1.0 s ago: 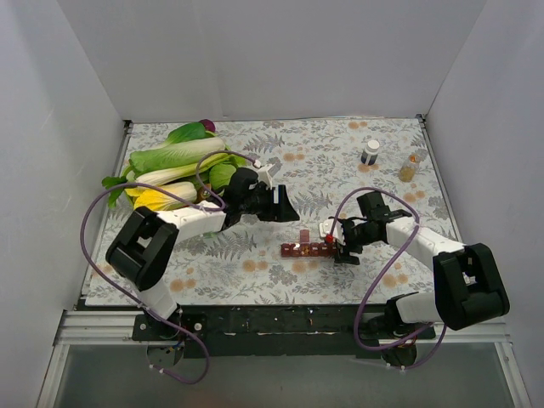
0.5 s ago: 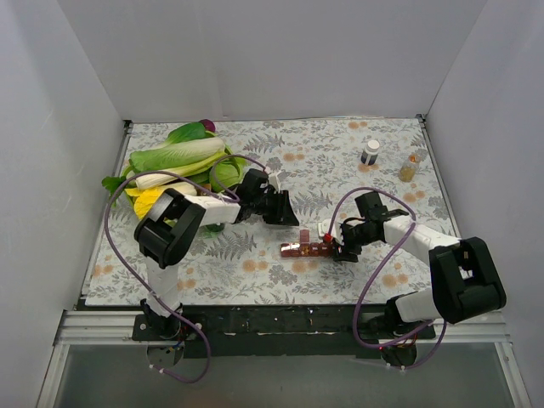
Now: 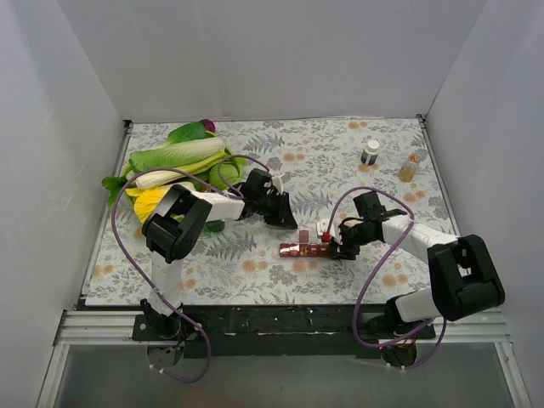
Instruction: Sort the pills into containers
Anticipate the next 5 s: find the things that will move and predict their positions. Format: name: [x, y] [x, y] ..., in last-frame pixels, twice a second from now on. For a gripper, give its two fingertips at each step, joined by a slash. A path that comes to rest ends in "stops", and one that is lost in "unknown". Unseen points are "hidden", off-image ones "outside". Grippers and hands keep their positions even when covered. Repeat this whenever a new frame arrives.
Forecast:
robot's left gripper: [295, 227]/[297, 227] [299, 235]/[301, 235] [297, 241]/[299, 241] [295, 239]/[297, 240] [299, 223]/[301, 223] [300, 233]/[301, 233] [298, 246]/[299, 246] [298, 244]/[300, 244] [302, 234]/[303, 234] [298, 246]/[299, 246] [298, 225]/[302, 226]
robot's right gripper: [331, 258]/[329, 245] [329, 257]/[328, 244] [328, 256]/[327, 243] [327, 256]/[325, 243] [326, 256]/[325, 243] [326, 255]/[324, 242] [325, 254]/[324, 242] [324, 254]/[323, 241] [324, 254]/[323, 241] [324, 253]/[322, 241] [324, 255]/[322, 236]

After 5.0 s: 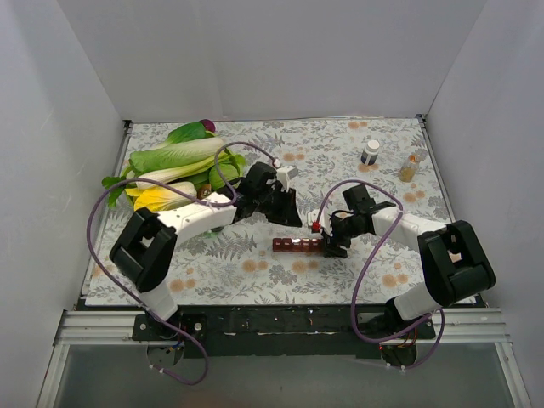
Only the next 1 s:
robot's left gripper: [298, 224]/[302, 225] [267, 185]/[290, 194] [237, 182]/[263, 194]
robot's right gripper: [324, 256]/[322, 236] [328, 245]/[328, 219] [355, 179]/[384, 161]

